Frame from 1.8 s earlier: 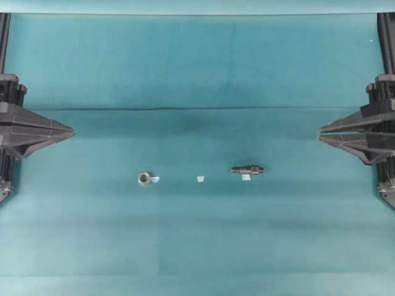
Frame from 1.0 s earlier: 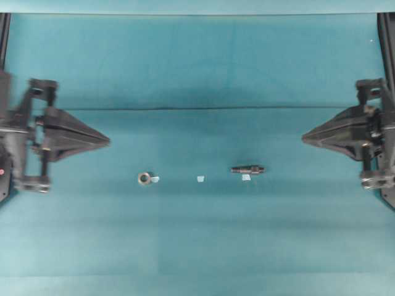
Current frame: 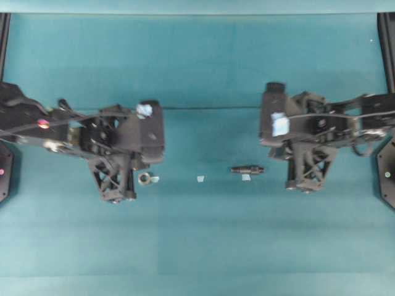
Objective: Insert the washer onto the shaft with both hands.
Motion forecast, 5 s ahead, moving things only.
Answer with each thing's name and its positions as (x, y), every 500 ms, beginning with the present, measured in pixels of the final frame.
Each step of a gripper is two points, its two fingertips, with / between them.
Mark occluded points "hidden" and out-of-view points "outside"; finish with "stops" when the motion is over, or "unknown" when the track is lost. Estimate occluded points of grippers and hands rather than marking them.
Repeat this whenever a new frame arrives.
robot's left gripper: (150, 164)/(150, 165) (146, 172)/(146, 173) (146, 174)/(146, 174) (150, 174)/(150, 179) (149, 159)/(149, 195) (144, 162)/(144, 197) (146, 160)/(145, 194) (150, 160)/(149, 194) stops
robot's right gripper: (273, 153)/(273, 153) (257, 158)/(257, 158) (256, 159)/(256, 159) (255, 168)/(255, 151) (256, 178)/(255, 138) (254, 180)/(253, 142) (254, 182)/(252, 144) (254, 183)/(253, 146) (253, 184)/(252, 147) (257, 186)/(255, 149) (255, 186)/(253, 149)

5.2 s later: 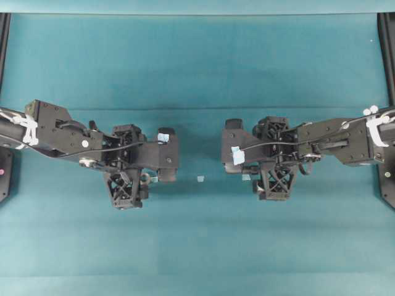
robot's left gripper: (149, 159)/(149, 193) (149, 160)/(149, 194) (149, 160)/(149, 194) (149, 161)/(149, 195) (148, 170)/(148, 185) (149, 171)/(149, 184) (149, 171)/(149, 185) (149, 171)/(149, 185) (149, 171)/(149, 185) (150, 171)/(150, 184) (153, 168)/(153, 182)
robot's right gripper: (253, 186)/(253, 149) (254, 186)/(254, 150) (254, 188)/(254, 151) (254, 188)/(254, 151) (255, 177)/(255, 163) (256, 174)/(256, 167) (256, 169)/(256, 164) (257, 167)/(257, 163) (257, 167)/(257, 163) (257, 168)/(257, 164) (255, 170)/(255, 166)

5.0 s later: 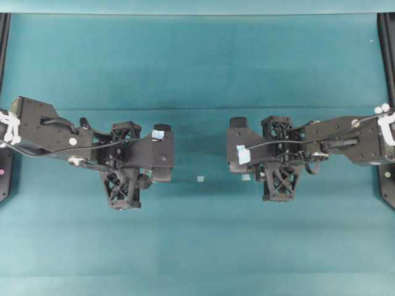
metal ring washer: (147, 177) (157, 176) (165, 176) (175, 176) (180, 177) (189, 178) (191, 179) (199, 182) (203, 184) (206, 185) (210, 186)
dark threaded metal shaft: (248, 170) (245, 175) (245, 180) (242, 183) (243, 183) (238, 189) (236, 191) (235, 190) (231, 190) (227, 189) (225, 189)
robot's left gripper: (153, 168)/(152, 182) (161, 167)/(160, 181) (169, 168)/(169, 183) (180, 167)/(179, 183) (182, 168)/(182, 184) (191, 169)/(190, 185) (193, 170)/(193, 186) (201, 175)/(201, 190) (205, 177)/(205, 192) (208, 177)/(208, 193) (211, 178)/(212, 194)
robot's right gripper: (255, 169)/(255, 165) (252, 175)/(252, 171) (251, 180)/(251, 176) (250, 186)/(250, 182) (249, 185)/(249, 181) (246, 192)/(245, 188) (242, 193)/(242, 189) (241, 193)/(241, 189) (237, 193)/(237, 189) (234, 193)/(234, 189) (232, 193)/(232, 189)

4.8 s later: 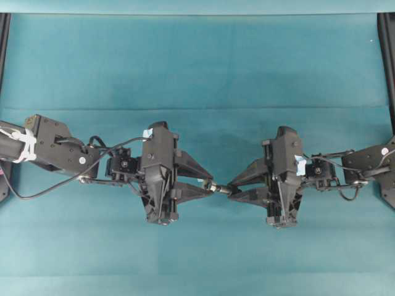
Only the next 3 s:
metal ring washer: (210, 186) (212, 187) (219, 189) (221, 189) (223, 190) stops
robot's left gripper: (211, 178)/(211, 193) (213, 179)/(213, 194) (219, 182)/(220, 197) (222, 183)/(223, 198) (224, 184)/(224, 199) (228, 184)/(228, 199) (227, 184)/(227, 200)

